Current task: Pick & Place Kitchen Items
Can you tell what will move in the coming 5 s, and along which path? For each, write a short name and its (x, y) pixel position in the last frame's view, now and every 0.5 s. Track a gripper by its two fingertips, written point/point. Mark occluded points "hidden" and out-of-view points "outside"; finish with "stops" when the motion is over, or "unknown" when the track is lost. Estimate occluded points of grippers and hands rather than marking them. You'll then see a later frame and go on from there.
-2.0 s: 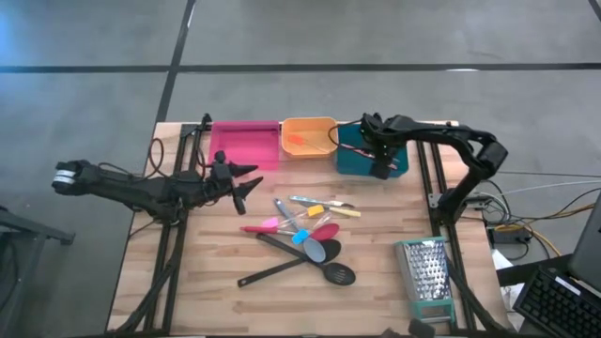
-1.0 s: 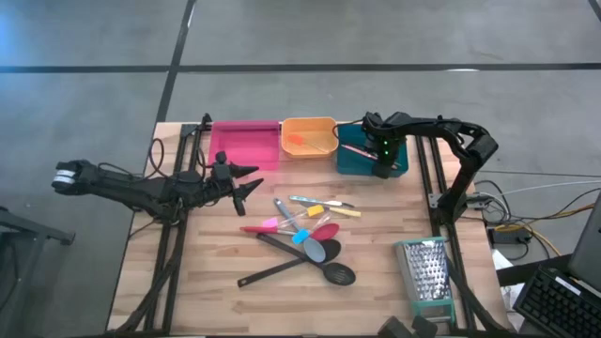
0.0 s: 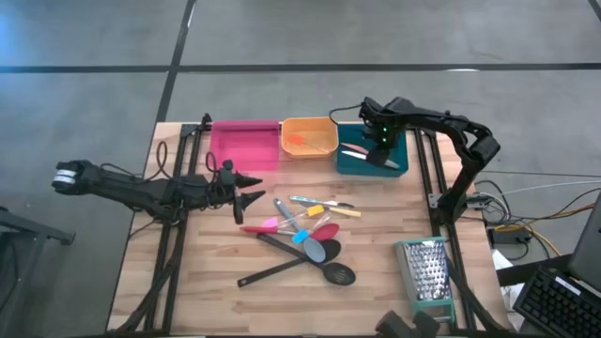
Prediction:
robot's left gripper: (261, 179)/(265, 190) (263, 182)/(265, 193) (271, 199)/(272, 211) (282, 232)/(280, 244) (282, 241)/(279, 252) (285, 243)/(282, 254) (285, 240)/(282, 250) (286, 241)/(283, 251) (285, 243)/(283, 253) (287, 246)/(286, 249) (287, 246)/(286, 248)
robot's right gripper: (381, 157)/(385, 151) (370, 147)/(372, 143) (380, 148)/(380, 148) (387, 154)/(387, 154) stops

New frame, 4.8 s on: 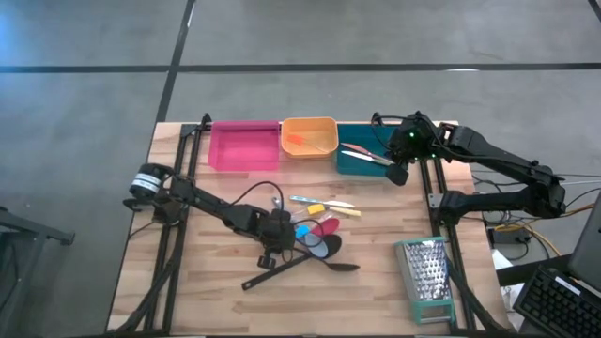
black slotted spoon: (310, 254) (313, 260) (297, 239) (269, 195) (242, 151) (228, 141) (231, 146) (234, 148) (236, 150) stops
robot's left gripper: (287, 246)/(286, 248) (288, 251)/(288, 252) (274, 222)/(274, 223) (243, 167)/(243, 168) (218, 141)/(218, 142) (214, 146)/(214, 147) (214, 145)/(214, 146) (214, 149)/(214, 151) (212, 152)/(213, 155) (217, 152)/(220, 160) (217, 146)/(220, 156)

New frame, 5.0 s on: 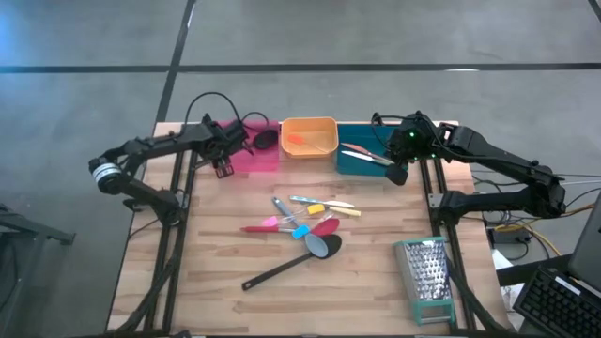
pink silicone brush: (283, 218) (283, 218) (283, 218) (283, 218) (283, 218) (283, 218) (283, 218) (284, 216) (280, 210) (282, 196) (288, 168)
robot's left gripper: (217, 146)/(220, 156) (228, 143)/(233, 153) (269, 173)/(272, 183) (288, 202)/(289, 214) (294, 205)/(297, 215) (296, 200)/(300, 210) (296, 204)/(300, 214) (298, 204)/(300, 209) (296, 202)/(297, 206) (304, 184)/(305, 188) (321, 151)/(322, 156)

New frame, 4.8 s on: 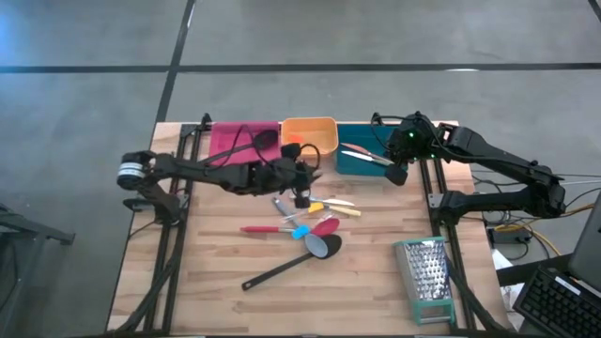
pink silicone brush: (285, 184) (293, 144) (307, 139) (308, 141) stops
robot's left gripper: (318, 168)/(319, 172) (316, 128)/(317, 132) (319, 121)/(321, 124) (319, 125)/(321, 128) (318, 131)/(319, 134) (316, 125)/(321, 135) (316, 122)/(321, 133) (312, 126)/(315, 140) (290, 154)/(292, 170) (275, 181)/(277, 196) (279, 199)/(281, 212)
robot's right gripper: (384, 156)/(384, 156) (383, 155)/(383, 155) (382, 154)/(382, 154) (382, 154)/(382, 154) (382, 154)/(382, 154) (382, 154)/(382, 154) (382, 155)/(382, 155) (381, 155)/(381, 155) (381, 155)/(381, 155) (380, 157)/(380, 157) (355, 170)/(355, 170)

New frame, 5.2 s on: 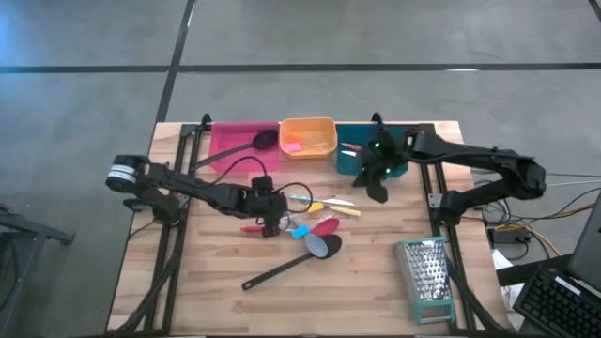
knife with yellow handle: (332, 207) (332, 207) (332, 207) (332, 207) (332, 207) (332, 207) (336, 207) (344, 207) (352, 207) (359, 195) (365, 163)
robot's left gripper: (280, 199)/(282, 213) (279, 179)/(284, 193) (264, 172)/(270, 185) stops
robot's right gripper: (353, 187)/(353, 187) (362, 207)/(362, 207) (357, 216)/(357, 212) (350, 224)/(352, 216) (352, 225)/(352, 221) (351, 213)/(352, 209) (353, 216)/(354, 208) (354, 216)/(355, 212) (380, 219)/(380, 216) (387, 208)/(388, 205) (390, 173)/(391, 170)

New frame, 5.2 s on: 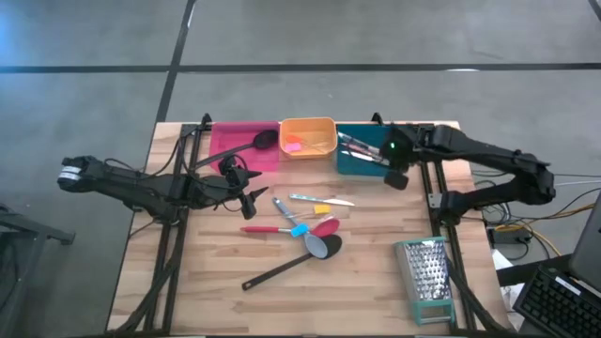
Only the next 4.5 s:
knife with yellow handle: (367, 147) (373, 136) (371, 144) (370, 151) (372, 155) stops
robot's left gripper: (261, 172)/(267, 186) (261, 172)/(267, 186) (261, 172)/(267, 186) (260, 173)/(267, 186) (260, 173)/(267, 186) (261, 174)/(268, 186) (264, 178)/(271, 191) (266, 184)/(272, 196) (268, 190)/(273, 202) (281, 227)/(283, 239)
robot's right gripper: (391, 161)/(392, 159) (392, 150)/(393, 148) (390, 156)/(392, 154) (388, 164)/(389, 162) (392, 169)/(394, 164) (389, 165)/(394, 158) (372, 150)/(375, 145) (351, 149)/(352, 147) (354, 161)/(354, 161) (354, 162)/(354, 162)

